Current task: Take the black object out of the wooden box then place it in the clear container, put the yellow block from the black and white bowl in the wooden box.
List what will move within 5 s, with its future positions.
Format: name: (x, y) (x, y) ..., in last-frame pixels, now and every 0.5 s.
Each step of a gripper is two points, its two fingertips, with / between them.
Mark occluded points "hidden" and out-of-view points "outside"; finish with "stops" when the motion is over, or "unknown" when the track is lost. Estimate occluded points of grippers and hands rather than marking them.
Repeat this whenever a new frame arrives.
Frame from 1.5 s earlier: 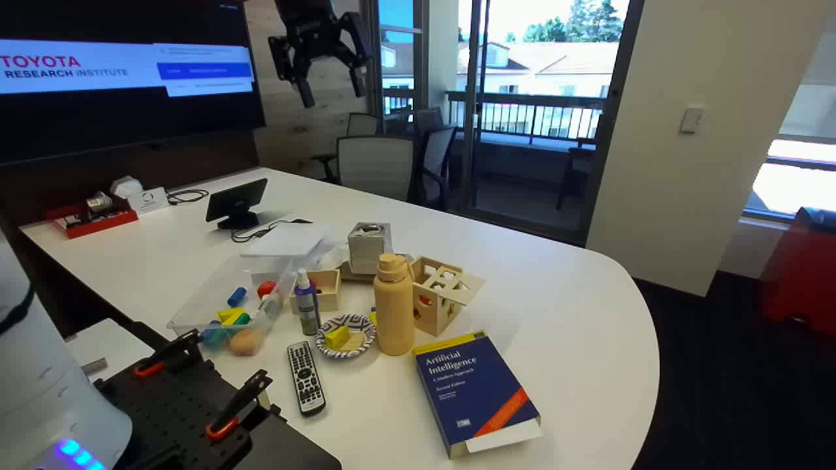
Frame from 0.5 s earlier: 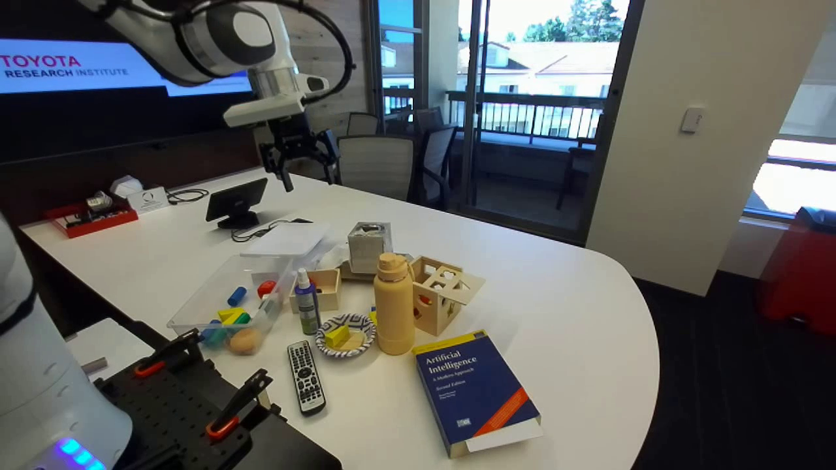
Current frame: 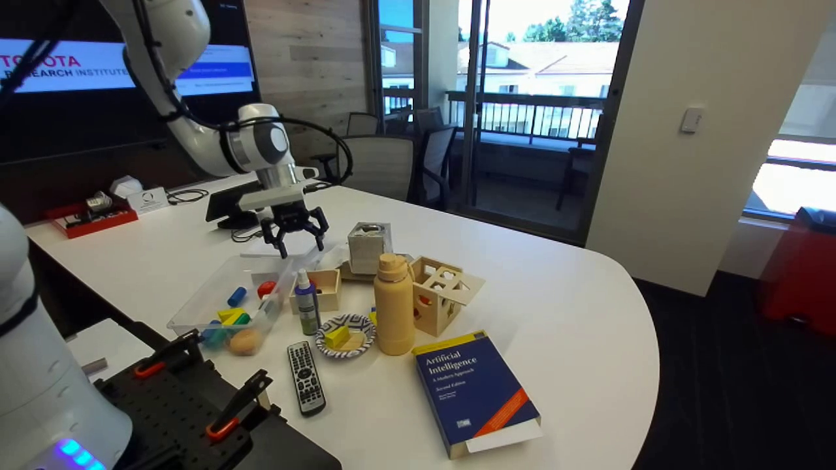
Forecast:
black object: (312, 292) (312, 292) (312, 292) (312, 292) (312, 292) (312, 292) (314, 290) (317, 284) (310, 261) (272, 264) (244, 278)
gripper: (321, 248)/(287, 255) (330, 272)/(301, 277) (339, 278)/(311, 282) (332, 282)/(303, 284) (328, 287)/(298, 289) (325, 293)/(296, 295) (318, 296)/(305, 297) (320, 284)/(310, 284) (316, 258)/(307, 259) (276, 263)/(266, 263) (252, 277)/(238, 277)

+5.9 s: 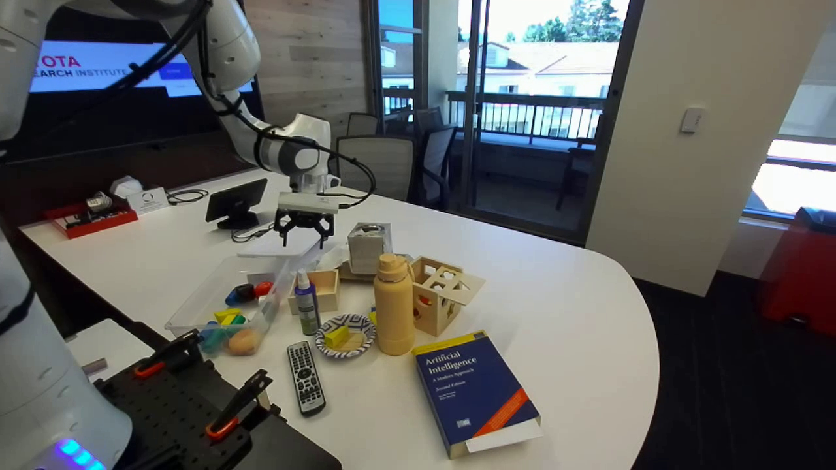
yellow block: (337, 337) (337, 337) (337, 337) (337, 337) (337, 337) (337, 337) (337, 337) (335, 336) (335, 335) (341, 317) (343, 284)
gripper: (319, 247)/(286, 245) (348, 253)/(316, 250) (347, 282)/(321, 271) (346, 306)/(325, 291) (353, 319)/(334, 303) (353, 334)/(335, 317) (352, 341)/(334, 324) (345, 343)/(334, 332) (341, 341)/(336, 337) (348, 326)/(343, 322) (352, 287)/(347, 284)

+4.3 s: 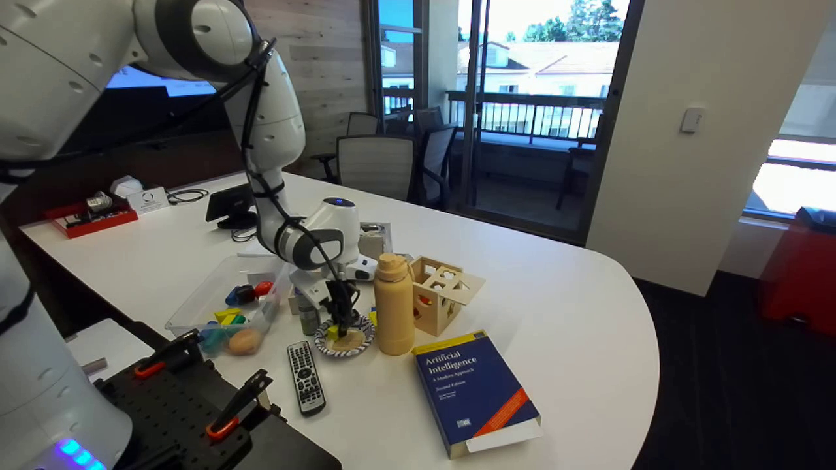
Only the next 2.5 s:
yellow block: (338, 329) (345, 294) (330, 271) (320, 271) (317, 282) (317, 291)
gripper: (344, 335)/(339, 331) (353, 301)/(349, 297) (337, 270)/(332, 268) (325, 271)/(320, 269) (322, 282)/(316, 279) (332, 281)/(312, 275)

